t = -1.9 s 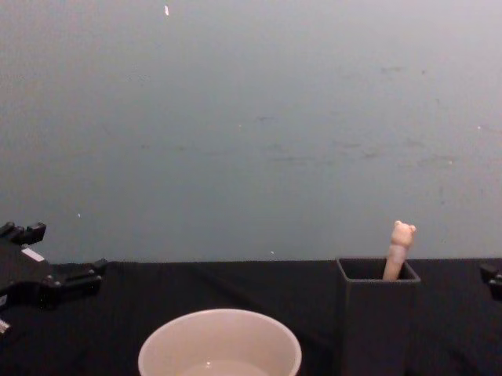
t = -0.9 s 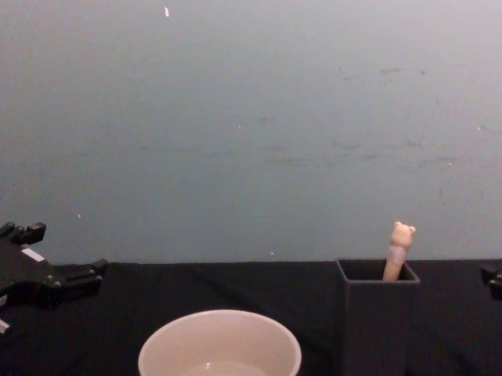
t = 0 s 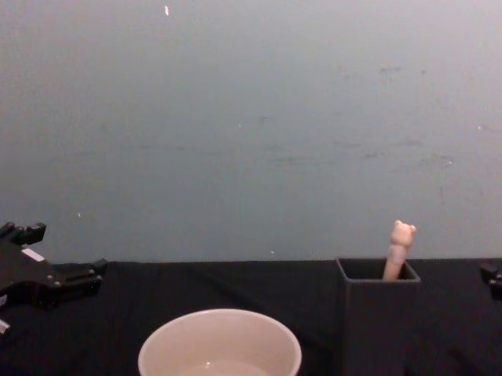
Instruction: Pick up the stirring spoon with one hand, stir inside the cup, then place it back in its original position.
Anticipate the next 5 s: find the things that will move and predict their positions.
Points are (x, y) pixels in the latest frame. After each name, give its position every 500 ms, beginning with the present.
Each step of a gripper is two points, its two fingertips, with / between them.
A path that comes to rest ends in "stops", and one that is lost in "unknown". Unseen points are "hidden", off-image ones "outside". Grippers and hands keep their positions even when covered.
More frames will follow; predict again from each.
metal spoon with pink bear handle: (380, 304) (380, 304) (380, 304) (380, 304) (380, 304) (380, 304) (380, 304) (380, 304) (380, 303) (381, 300) (384, 267)
robot's right gripper: (490, 273)/outside (491, 272)/outside (472, 245)/outside (443, 251)/(483, 242) (394, 242)/(433, 234) (369, 243)/(408, 234) (362, 248)/(400, 238) (366, 245)/(396, 237) (376, 243)/(389, 239) (379, 242)/(388, 239) (381, 211)/(390, 208)

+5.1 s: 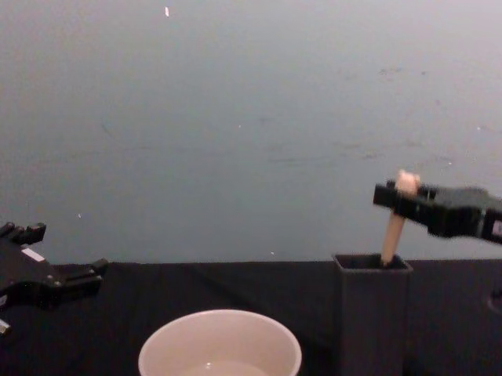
metal spoon with pink bear handle: (384, 258) (384, 197) (351, 159) (285, 201) (247, 258) (231, 298) (235, 310) (250, 312) (248, 317) (211, 318) (211, 302)
robot's right gripper: (382, 195)/(391, 192) (382, 133)/(390, 130) (356, 83)/(364, 80) (273, 127)/(282, 123) (229, 203)/(238, 196) (212, 234)/(222, 226) (212, 247)/(222, 238) (228, 249)/(237, 240) (234, 254)/(243, 245) (186, 256)/(196, 245) (184, 238)/(194, 228)

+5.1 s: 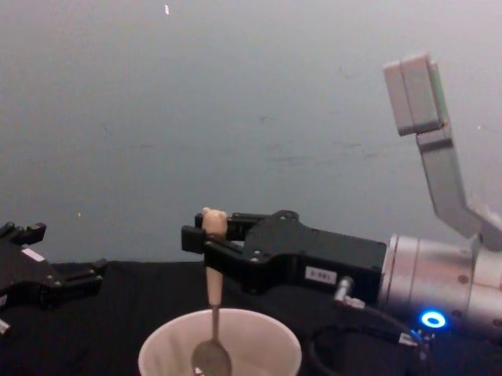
metal spoon with pink bear handle: (213, 298) (247, 307) (234, 327) (198, 319) (215, 309) (241, 314) (233, 325) (199, 327) (188, 312) (213, 295) (231, 291)
robot's right gripper: (189, 236)/(199, 227) (224, 243)/(233, 234) (211, 260)/(221, 251) (175, 250)/(186, 241) (189, 245)/(199, 236) (222, 249)/(231, 240) (209, 262)/(219, 252) (173, 263)/(183, 253) (163, 249)/(174, 240) (191, 234)/(201, 226) (210, 229)/(220, 222)

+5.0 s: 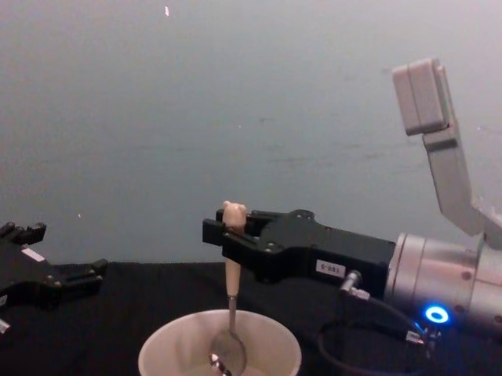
metal spoon with pink bear handle: (231, 291) (236, 288) (260, 258) (299, 211) (338, 164) (380, 158) (394, 183) (382, 217) (372, 258) (367, 289) (366, 299)
robot's right gripper: (210, 229)/(220, 222) (215, 224)/(225, 218) (223, 215)/(233, 210) (243, 143)/(253, 139) (312, 80)/(321, 77) (380, 84)/(389, 80) (387, 115)/(395, 111) (373, 152)/(380, 148) (358, 196)/(365, 192) (353, 228)/(359, 224) (350, 242)/(357, 237)

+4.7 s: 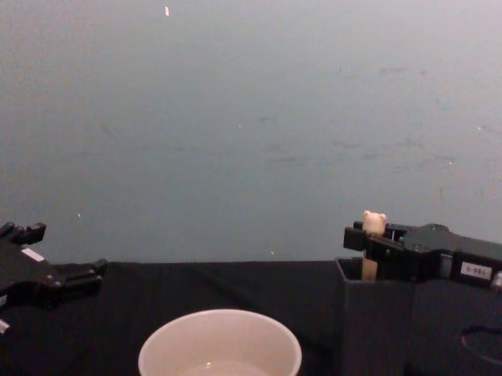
metal spoon with pink bear handle: (366, 298) (366, 300) (368, 302) (373, 302) (378, 303) stops
robot's right gripper: (351, 236)/(358, 231) (350, 241)/(357, 237) (343, 243)/(360, 231) (337, 248)/(367, 227) (345, 215)/(377, 196) (408, 152)/(457, 137) (405, 226)/(454, 215) (403, 255)/(452, 243) stops

